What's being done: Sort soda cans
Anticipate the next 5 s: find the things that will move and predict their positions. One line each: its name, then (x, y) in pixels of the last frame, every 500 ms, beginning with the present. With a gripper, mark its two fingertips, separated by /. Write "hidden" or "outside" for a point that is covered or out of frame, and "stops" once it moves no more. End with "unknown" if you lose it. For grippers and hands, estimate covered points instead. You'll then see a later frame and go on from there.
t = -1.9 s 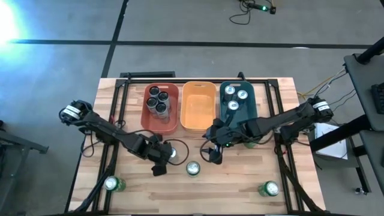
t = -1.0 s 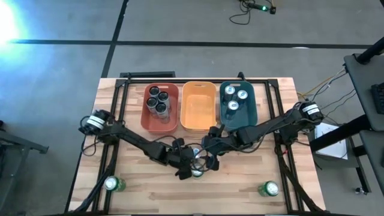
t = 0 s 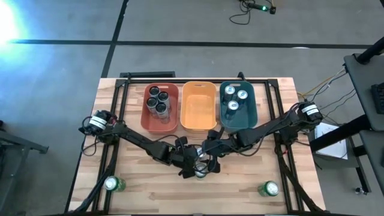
dark can with silver top: (201, 155) (201, 154) (201, 153) (203, 148) (225, 127) (244, 115) (245, 114) (243, 114) stops
left gripper: (203, 151)/(199, 161) (203, 150)/(199, 161) (202, 146)/(197, 163) (191, 142)/(187, 160) (175, 123)/(178, 137) (174, 116)/(179, 125) (179, 117)/(182, 126) stops
right gripper: (200, 149)/(203, 161) (199, 149)/(202, 160) (199, 148)/(202, 159) (201, 143)/(204, 154) (226, 122)/(227, 134) (244, 109)/(244, 121) (244, 108)/(244, 120) (242, 108)/(242, 120) (241, 109)/(242, 120) (240, 107)/(240, 120) (237, 105)/(238, 120)

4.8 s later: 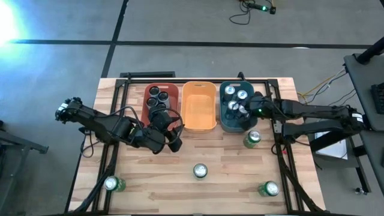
left gripper: (179, 118)/(183, 125) (179, 118)/(183, 125) (179, 118)/(183, 126) (177, 120)/(180, 130) (170, 126)/(173, 137) stops
right gripper: (238, 106)/(239, 120) (235, 105)/(236, 119) (232, 104)/(234, 119) (229, 110)/(229, 124) (220, 127)/(218, 140) (213, 124)/(212, 135) (207, 122)/(208, 131) (209, 122)/(210, 131) (211, 123)/(212, 132) (206, 123)/(207, 132) (202, 124)/(203, 132)

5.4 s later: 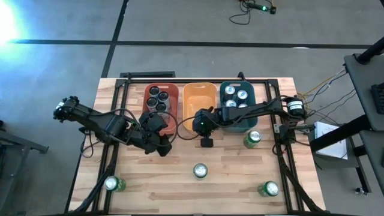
left gripper: (168, 125)/(171, 136) (168, 124)/(171, 135) (168, 124)/(171, 135) (168, 124)/(171, 135) (168, 124)/(171, 135) (168, 124)/(171, 135) (168, 125)/(171, 135) (171, 122)/(175, 135) (169, 125)/(175, 140) (146, 146)/(151, 161) (139, 145)/(142, 160)
right gripper: (202, 125)/(203, 132) (202, 125)/(203, 132) (200, 125)/(202, 132) (200, 125)/(201, 132) (199, 125)/(201, 131) (198, 124)/(199, 132) (197, 123)/(198, 133) (198, 138)/(200, 151) (200, 159)/(202, 175) (197, 164)/(200, 179) (196, 165)/(199, 177)

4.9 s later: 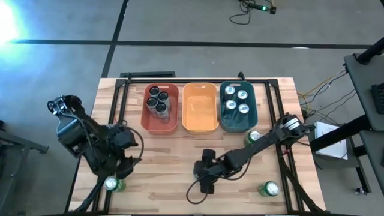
green soda can: (200, 172) (191, 168) (187, 98) (193, 95) stops
left gripper: (138, 145)/(141, 160) (142, 148)/(146, 162) (148, 140)/(152, 155) (143, 121)/(149, 133) (144, 122)/(151, 134) (145, 124)/(153, 135) (157, 136)/(163, 149) (172, 155)/(176, 171) (176, 161)/(179, 177) (178, 158)/(181, 173) (180, 155)/(184, 171)
right gripper: (197, 166)/(200, 178) (190, 162)/(194, 174) (188, 92)/(187, 105) (194, 91)/(193, 102) (194, 92)/(193, 103) (195, 90)/(193, 104) (209, 98)/(208, 114) (232, 134)/(235, 148) (246, 133)/(250, 147) stops

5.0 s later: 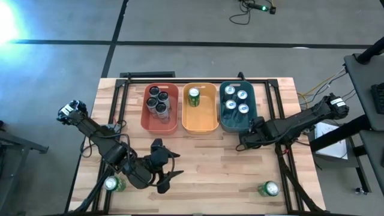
green soda can: hidden hidden hidden (201, 122) (198, 106) (202, 104) (203, 105) stops
left gripper: (180, 155)/(184, 171) (180, 156)/(184, 172) (173, 155)/(175, 171) (173, 150)/(177, 166) (174, 152)/(177, 167) (174, 151)/(179, 165) (172, 145)/(177, 159) (156, 139)/(160, 155) (128, 160)/(129, 177) (116, 174)/(116, 191) (115, 179)/(116, 193)
right gripper: (247, 134)/(251, 146) (244, 135)/(247, 147) (224, 141)/(227, 152) (201, 116)/(202, 129) (199, 101)/(199, 113) (202, 99)/(201, 111) (203, 99)/(202, 111) (204, 99)/(204, 113) (207, 105)/(207, 120) (205, 117)/(201, 130) (205, 120)/(199, 132)

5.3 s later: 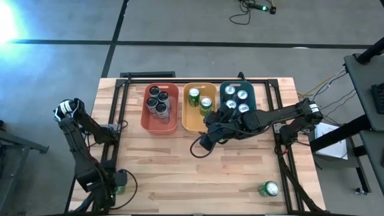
green soda can: (115, 187) (116, 184) (132, 183) (178, 130) (184, 123) (189, 116) (193, 110) stops
left gripper: (116, 181)/(116, 194) (117, 178)/(117, 191) (134, 176)/(131, 190) (178, 124)/(178, 137) (183, 117)/(184, 129) (189, 110)/(190, 122) (193, 105)/(195, 116) stops
right gripper: (205, 119)/(199, 132) (205, 119)/(199, 131) (209, 115)/(203, 127) (223, 116)/(217, 129) (226, 123)/(221, 135) (229, 130)/(225, 141) (231, 135)/(228, 146) (231, 135)/(228, 145) (230, 136)/(227, 146) (229, 138)/(227, 148) (228, 139)/(226, 149)

